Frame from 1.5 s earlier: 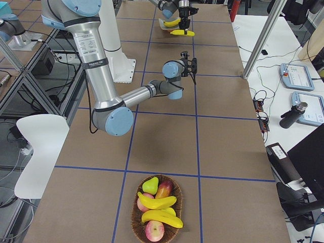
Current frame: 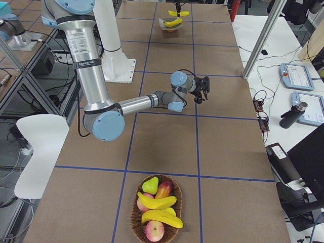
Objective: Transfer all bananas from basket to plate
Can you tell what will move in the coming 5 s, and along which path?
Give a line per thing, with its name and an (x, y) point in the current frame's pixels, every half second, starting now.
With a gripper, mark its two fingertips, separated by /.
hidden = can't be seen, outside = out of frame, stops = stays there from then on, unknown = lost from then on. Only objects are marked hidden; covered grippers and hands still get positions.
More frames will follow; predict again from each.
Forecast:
yellow banana: (179, 14) (176, 13) (174, 13) (171, 13) (171, 15) (171, 16) (172, 18) (173, 20) stops
robot's left gripper: (178, 16)/(178, 18) (176, 14)/(177, 16) (173, 12)/(174, 15) (171, 15)/(172, 18) (170, 17)/(172, 19) (170, 18)/(171, 20) (169, 15)/(172, 21) (171, 15)/(173, 21) (174, 14)/(176, 20) (178, 16)/(180, 20) (179, 16)/(181, 21)
robot's right gripper: (203, 87)/(204, 100) (209, 95)/(211, 108) (208, 99)/(209, 113) (206, 101)/(207, 115) (206, 102)/(207, 116) (206, 102)/(207, 115) (205, 99)/(206, 113) (204, 98)/(205, 112) (202, 111)/(202, 126) (194, 144)/(195, 161) (186, 178)/(184, 197)

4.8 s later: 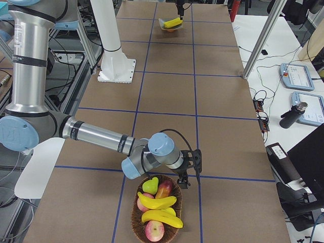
curved yellow banana: (156, 202) (156, 202) (156, 202) (156, 202) (156, 202) (156, 202) (157, 202) (162, 193) (173, 175) (185, 157) (193, 133)
robot's left gripper: (179, 16)/(181, 21) (179, 16)/(181, 21) (179, 16)/(181, 21) (179, 16)/(181, 21) (179, 17)/(181, 21) (179, 17)/(181, 21) (179, 16)/(181, 21) (179, 17)/(182, 21) (179, 17)/(182, 22) (183, 20)/(186, 24) (190, 24)/(193, 27)
robot's right gripper: (189, 165)/(189, 184) (181, 186)/(178, 205) (169, 188)/(165, 207) (168, 187)/(167, 206) (168, 191)/(168, 211) (159, 193)/(158, 212) (156, 192)/(156, 210) (155, 195)/(155, 206) (158, 185)/(159, 193) (173, 163)/(173, 171) (195, 130)/(194, 137)

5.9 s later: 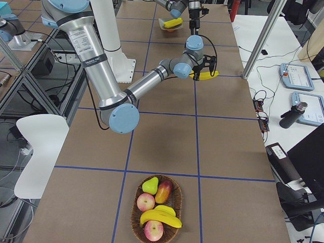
curved yellow banana: (204, 75) (200, 66) (195, 57) (191, 48) (190, 45) (189, 43) (189, 42) (188, 40) (187, 37) (185, 29) (182, 24)
robot's left gripper: (192, 36)/(196, 36) (191, 38)/(194, 36) (189, 39)/(192, 35) (187, 42)/(190, 36) (186, 44)/(189, 38) (187, 45)/(190, 39) (187, 46)/(189, 42) (187, 46)/(189, 43) (186, 45)/(187, 43) (187, 33)/(189, 32) (184, 27)/(186, 27)
robot's right gripper: (198, 75)/(198, 80) (190, 61)/(190, 66) (185, 53)/(184, 59) (183, 47)/(182, 53) (181, 44)/(181, 49) (181, 42)/(180, 48) (180, 41)/(180, 47) (180, 38)/(180, 47) (184, 37)/(183, 51) (191, 48)/(190, 61) (194, 56)/(192, 70)

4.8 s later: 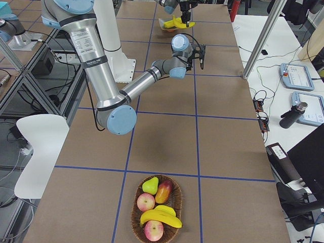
curved yellow banana: (183, 24) (181, 23) (178, 23) (176, 22) (175, 22) (175, 23) (175, 24) (172, 22) stops
robot's left gripper: (185, 29)/(187, 28) (183, 26)/(185, 27) (179, 26)/(181, 27) (177, 25)/(179, 27) (176, 23)/(178, 26) (177, 24)/(179, 26) (177, 24)/(179, 26) (176, 22)/(180, 26) (176, 20)/(180, 24) stops
robot's right gripper: (193, 53)/(191, 67) (194, 59)/(192, 73) (195, 63)/(193, 76) (195, 63)/(193, 77) (195, 63)/(193, 77) (195, 63)/(193, 77) (195, 63)/(193, 77) (195, 63)/(193, 76) (194, 69)/(192, 82) (194, 99)/(192, 113) (187, 139)/(184, 156)

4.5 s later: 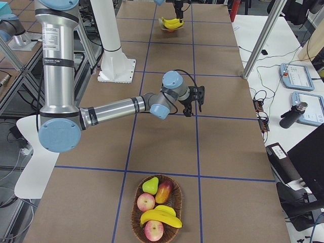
robot's right gripper: (194, 100)/(192, 114) (186, 140)/(183, 156) (175, 175)/(171, 194) (159, 197)/(154, 216) (155, 203)/(150, 222) (156, 207)/(150, 226) (155, 209)/(150, 226) (157, 209)/(152, 226) (160, 207)/(155, 223) stops

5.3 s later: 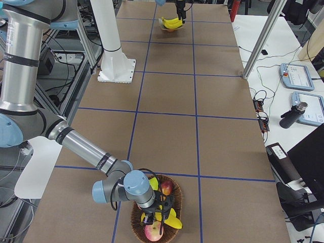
large yellow banana: (162, 219) (173, 209) (184, 199) (194, 189) (198, 149) (201, 109) (204, 69) (199, 59) (193, 49) (189, 42) (188, 41)
robot's left gripper: (180, 21)/(183, 24) (180, 21)/(183, 25) (180, 22)/(183, 25) (181, 22)/(185, 25) (186, 25)/(190, 27) (193, 28)/(197, 30) (197, 33)/(203, 32) (197, 36)/(203, 34) (194, 39)/(199, 35) (190, 39)/(195, 34) (185, 40)/(189, 34)
robot's right gripper: (159, 209)/(155, 219) (164, 202)/(161, 211) (169, 194)/(167, 204) (188, 181)/(187, 190) (204, 142)/(203, 150) (208, 96)/(207, 103) (198, 65)/(196, 71) (187, 51)/(186, 57) (183, 42)/(183, 48) (182, 38)/(182, 45) (180, 37)/(180, 43)

